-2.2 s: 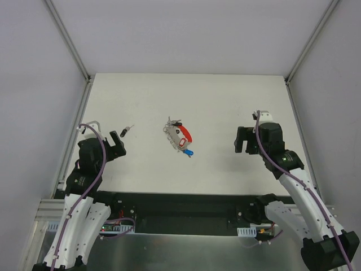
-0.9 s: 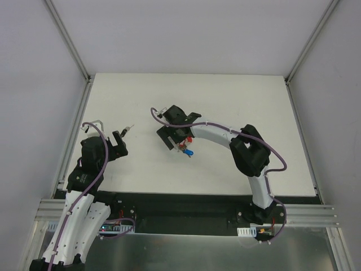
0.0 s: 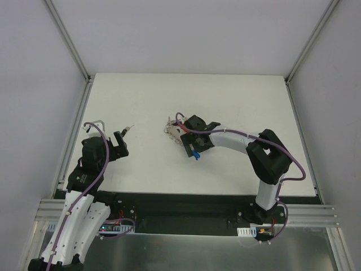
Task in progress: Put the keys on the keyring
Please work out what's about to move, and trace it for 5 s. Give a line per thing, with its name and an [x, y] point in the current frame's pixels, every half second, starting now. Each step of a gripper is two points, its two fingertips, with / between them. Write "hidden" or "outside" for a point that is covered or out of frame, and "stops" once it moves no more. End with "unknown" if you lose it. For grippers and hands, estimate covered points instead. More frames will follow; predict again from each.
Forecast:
key with black tag: [126, 131] [126, 131] [126, 131] [126, 131] [126, 131] [126, 131] [126, 131] [126, 131] [126, 131] [128, 134] [141, 142]
red-handled metal keyring with keys: [180, 135] [181, 135] [181, 135] [191, 138] [201, 142] [204, 143] stops
robot's left gripper: [105, 147]/[125, 143] [105, 147]/[126, 143] [106, 147]/[126, 143] [106, 147]/[127, 143] [107, 147]/[128, 143] [109, 148]/[129, 144] [111, 141]/[131, 135] [121, 130]/[133, 127] [121, 126]/[132, 123] [126, 132]/[134, 130] [141, 142]/[143, 142]
robot's right gripper: [192, 154]/[207, 147] [182, 129]/[198, 123] [183, 132]/[199, 127] [201, 141]/[218, 138] [214, 146]/[232, 144] [224, 127]/[245, 126] [230, 127]/[251, 125] [227, 131]/[247, 128] [225, 134]/[245, 131] [223, 136]/[242, 132] [220, 139]/[238, 134]

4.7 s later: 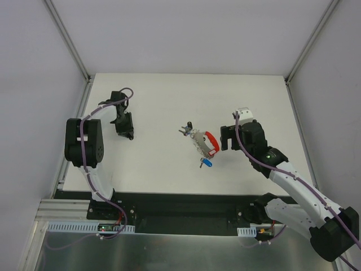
key with black tag: [129, 135] [147, 146] [162, 156] [169, 159] [177, 162] stops
red-handled metal keyring with keys: [204, 143] [204, 143] [204, 143] [201, 142] [198, 140] [194, 136] [191, 134] stops
robot's left gripper: [130, 136]/[134, 135] [148, 147]/[150, 147] [163, 158]/[166, 158] [173, 166]/[180, 168] [158, 156]/[170, 158] [147, 148]/[160, 150] [132, 142]/[145, 144] stops
robot's right gripper: [221, 138]/[240, 133] [219, 139]/[237, 134] [215, 147]/[232, 141] [212, 154]/[228, 152] [203, 147]/[211, 146] [193, 136]/[202, 134] [187, 145]/[192, 144] [185, 143]/[188, 142] [194, 145]/[196, 144] [196, 143]/[199, 142] [188, 142]/[191, 141]

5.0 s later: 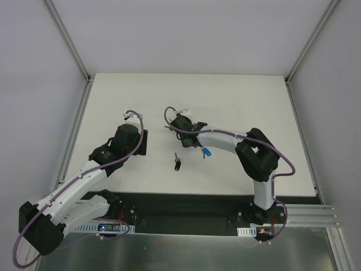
red-handled metal keyring with keys: [191, 134] [191, 134] [191, 134] [190, 132] [195, 135] [202, 140] [204, 143] [204, 147] stops
robot's left gripper: [132, 141]/[145, 143] [132, 141]/[145, 143] [132, 141]/[145, 144] [138, 139]/[151, 143] [163, 119]/[174, 130] [186, 117]/[189, 131] [187, 115]/[191, 128] [169, 126]/[177, 137] [161, 127]/[171, 137] [149, 123]/[160, 133] [145, 121]/[158, 131]
robot's right gripper: [188, 142]/[191, 141] [190, 141]/[192, 141] [190, 141]/[190, 141] [191, 134]/[191, 134] [198, 124]/[198, 124] [205, 131]/[205, 131] [209, 128]/[209, 128] [198, 134]/[198, 134] [200, 134]/[208, 132] [196, 134]/[204, 129] [197, 143]/[201, 140]

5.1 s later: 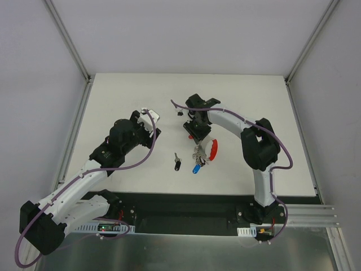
red-handled metal keyring with keys: [205, 148] [205, 148] [204, 149] [199, 136] [196, 121] [200, 119] [200, 120] [200, 119] [200, 118] [201, 117] [200, 120]
robot's left gripper: [145, 121]/[158, 131] [145, 121]/[158, 132] [146, 121]/[158, 132] [156, 122]/[167, 133] [179, 99]/[187, 113] [195, 103]/[197, 115] [199, 109]/[199, 116] [193, 111]/[194, 118] [200, 123]/[202, 131] [198, 116]/[200, 124] [196, 114]/[200, 123]
robot's right gripper: [197, 143]/[201, 140] [197, 146]/[200, 143] [198, 144]/[198, 144] [200, 129]/[200, 129] [199, 111]/[199, 111] [201, 108]/[201, 108] [200, 110]/[200, 110] [198, 111]/[198, 111] stops

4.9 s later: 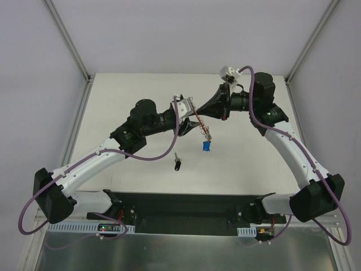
red-handled metal keyring with keys: [200, 120] [197, 119] [196, 119] [196, 118] [195, 118] [193, 120] [192, 121] [191, 123] [193, 129] [195, 134] [197, 136]
robot's left gripper: [197, 113]/[201, 122] [189, 117]/[194, 125] [193, 114]/[197, 122] [196, 116]/[199, 122] [197, 118]/[197, 119] [192, 118]/[192, 118] [188, 110]/[188, 111] [186, 112]/[186, 113] [191, 129]/[191, 130] [194, 129]/[195, 130] [198, 124]/[198, 124]
robot's right gripper: [197, 111]/[197, 111] [197, 111]/[197, 111] [196, 111]/[196, 111] [195, 111]/[195, 111] [195, 112]/[195, 112] [196, 114]/[196, 114] [200, 124]/[203, 121] [203, 118]/[212, 111] [205, 124]/[214, 119] [208, 130]/[216, 126] [205, 130]/[209, 126]

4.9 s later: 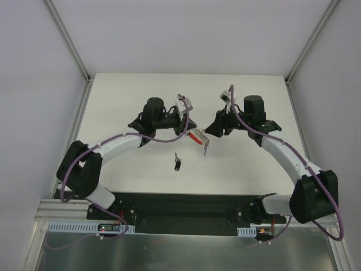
robot's left gripper: [197, 124]/[197, 125] [198, 121]/[198, 121] [196, 121]/[196, 122] [194, 122]/[194, 122] [194, 122]/[194, 123] [195, 124]/[195, 124] [195, 122]/[195, 123] [190, 119]/[191, 127] [192, 122]/[192, 129] [195, 128]/[195, 132] [197, 132]/[197, 132]
robot's right gripper: [205, 130]/[210, 126] [203, 124]/[206, 119] [199, 124]/[201, 118] [202, 125]/[204, 116] [197, 127]/[198, 119] [195, 127]/[195, 120] [195, 125]/[195, 125] [196, 126]/[196, 126] [198, 132]/[198, 132] stops

